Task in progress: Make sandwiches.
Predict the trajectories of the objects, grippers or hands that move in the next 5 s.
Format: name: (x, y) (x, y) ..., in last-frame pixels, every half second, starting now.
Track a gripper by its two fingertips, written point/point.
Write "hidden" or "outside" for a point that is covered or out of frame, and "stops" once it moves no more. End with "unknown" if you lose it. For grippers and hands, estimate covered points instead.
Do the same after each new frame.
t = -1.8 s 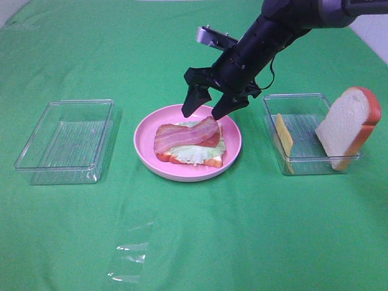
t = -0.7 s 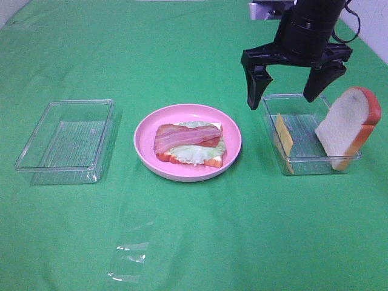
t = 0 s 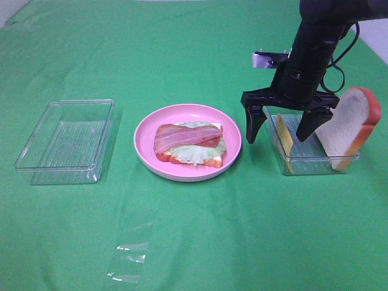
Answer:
yellow cheese slice: (284, 142) (284, 142) (284, 142) (284, 142) (284, 142) (284, 142) (284, 142) (284, 142) (285, 139) (285, 136) (243, 120)
black robot gripper: (250, 142)/(301, 141) (261, 145)/(293, 142) (268, 145)/(291, 142) (274, 145)/(289, 142) (277, 146)/(289, 142) (277, 147)/(289, 142) (279, 139)/(290, 137) (279, 137)/(290, 135) (281, 134)/(289, 131) (282, 130)/(289, 127) (241, 112)/(246, 112)

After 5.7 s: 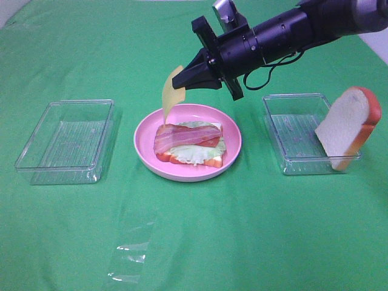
yellow cheese slice: (173, 93) (178, 112) (186, 127) (192, 133) stops
black robot gripper: (173, 82)/(175, 87) (181, 103)/(184, 108) (188, 116)/(199, 122) (201, 104)/(231, 110) (238, 75)/(280, 81) (299, 44)/(348, 48) (345, 21)/(387, 23) (350, 44)/(387, 45) (344, 88)/(387, 89) (345, 100)/(382, 97) (345, 113)/(375, 106)

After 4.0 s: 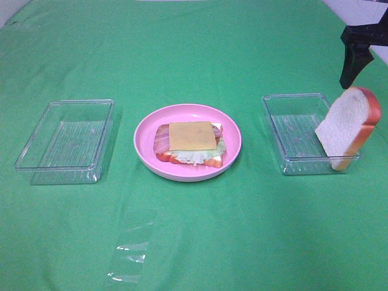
white bread slice: (348, 127) (347, 127) (346, 127) (347, 126) (350, 103) (305, 66) (231, 72) (199, 104) (180, 123) (183, 126) (189, 132)
black robot gripper: (344, 88)/(387, 89) (345, 100)/(382, 97) (345, 113)/(375, 106) (347, 121)/(372, 111) (351, 97)/(376, 87) (308, 61)/(334, 56) (236, 66)/(261, 69) (203, 98)/(227, 101) (182, 118)/(206, 120) (181, 119)/(214, 126) (211, 115)/(251, 119)

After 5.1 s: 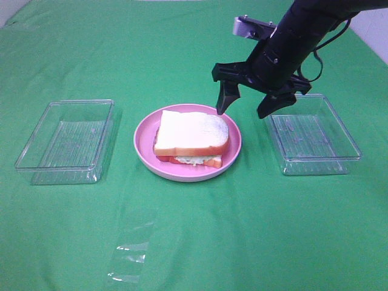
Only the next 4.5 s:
black robot gripper: (219, 114)/(261, 118) (272, 114)/(317, 118) (325, 114)/(374, 118) (386, 170)/(387, 171) outside outside outside outside outside outside

